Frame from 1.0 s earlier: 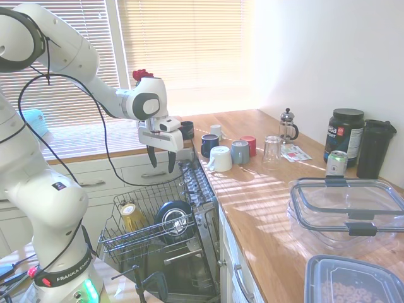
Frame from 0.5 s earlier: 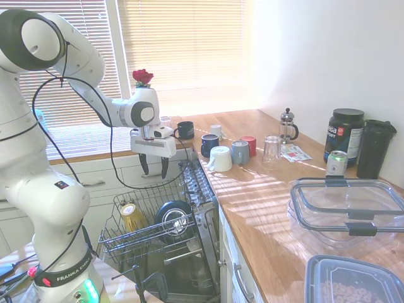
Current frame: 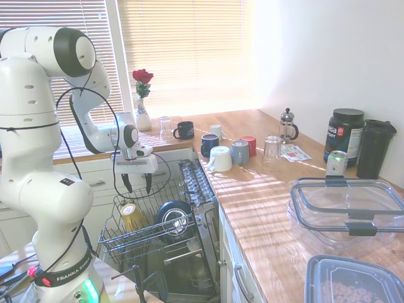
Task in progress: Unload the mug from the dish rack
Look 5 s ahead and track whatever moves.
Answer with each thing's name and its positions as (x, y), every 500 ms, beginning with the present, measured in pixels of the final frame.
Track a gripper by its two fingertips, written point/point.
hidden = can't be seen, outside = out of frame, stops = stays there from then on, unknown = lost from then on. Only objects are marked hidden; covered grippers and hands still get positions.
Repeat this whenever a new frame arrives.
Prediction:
yellow mug: (133, 218) (133, 218) (133, 218) (133, 218) (133, 218) (133, 218) (134, 218) (134, 218) (134, 218) (134, 217) (134, 208)
gripper: (149, 192)/(133, 192) (139, 208)/(122, 209) (138, 214)/(121, 216) (138, 216)/(121, 218) (142, 218)/(125, 221) (144, 222)/(128, 226) (147, 226)/(131, 229) (145, 225)/(132, 228) (142, 226)/(137, 227) (140, 225)/(137, 225) (137, 214)/(135, 214)

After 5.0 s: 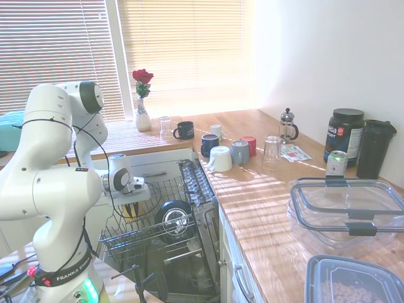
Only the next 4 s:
yellow mug: (134, 208) (143, 191) (159, 184) (176, 171) (180, 165) (188, 163) (205, 164) (217, 163) (225, 163)
gripper: (137, 214)/(135, 214) (145, 199)/(143, 199) (166, 192)/(165, 192) (174, 179)/(172, 179) (176, 172)/(174, 172) (182, 169)/(181, 169) (200, 170)/(199, 169) (210, 169)/(208, 169) (220, 172)/(218, 172)

